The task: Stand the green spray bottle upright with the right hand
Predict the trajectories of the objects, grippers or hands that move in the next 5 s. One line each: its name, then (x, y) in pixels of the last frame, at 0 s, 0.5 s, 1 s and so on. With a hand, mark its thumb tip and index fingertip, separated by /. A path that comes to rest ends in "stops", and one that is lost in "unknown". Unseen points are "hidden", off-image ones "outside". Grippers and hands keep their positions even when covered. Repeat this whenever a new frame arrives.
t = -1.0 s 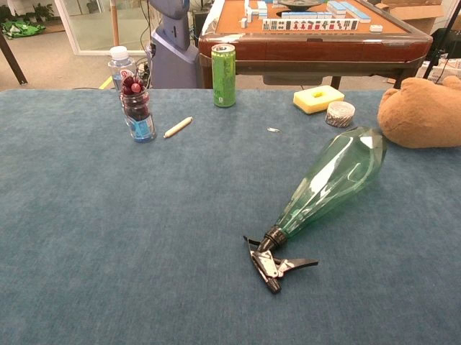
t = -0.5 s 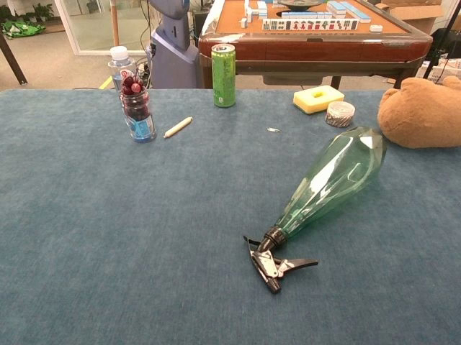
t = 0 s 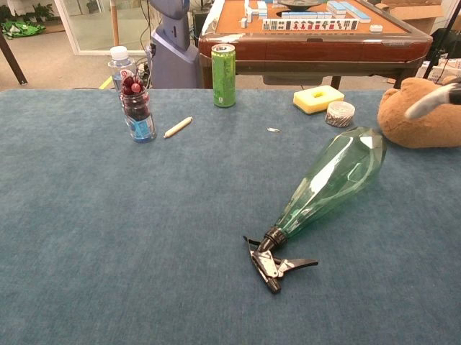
green spray bottle: (324, 196) (324, 196) (324, 196) (321, 189) (308, 158) (323, 109) (311, 120) (308, 129) (314, 134) (319, 133) (321, 133)
right robot hand: (460, 158)/(408, 115) (343, 194)/(276, 154) (329, 223)/(263, 193) (315, 216)/(278, 199) (295, 171)/(267, 142) (316, 91)/(311, 58) (314, 86)/(307, 62) (312, 105)/(296, 79) (326, 121)/(300, 92) (356, 120)/(326, 81) (413, 105)/(411, 63)

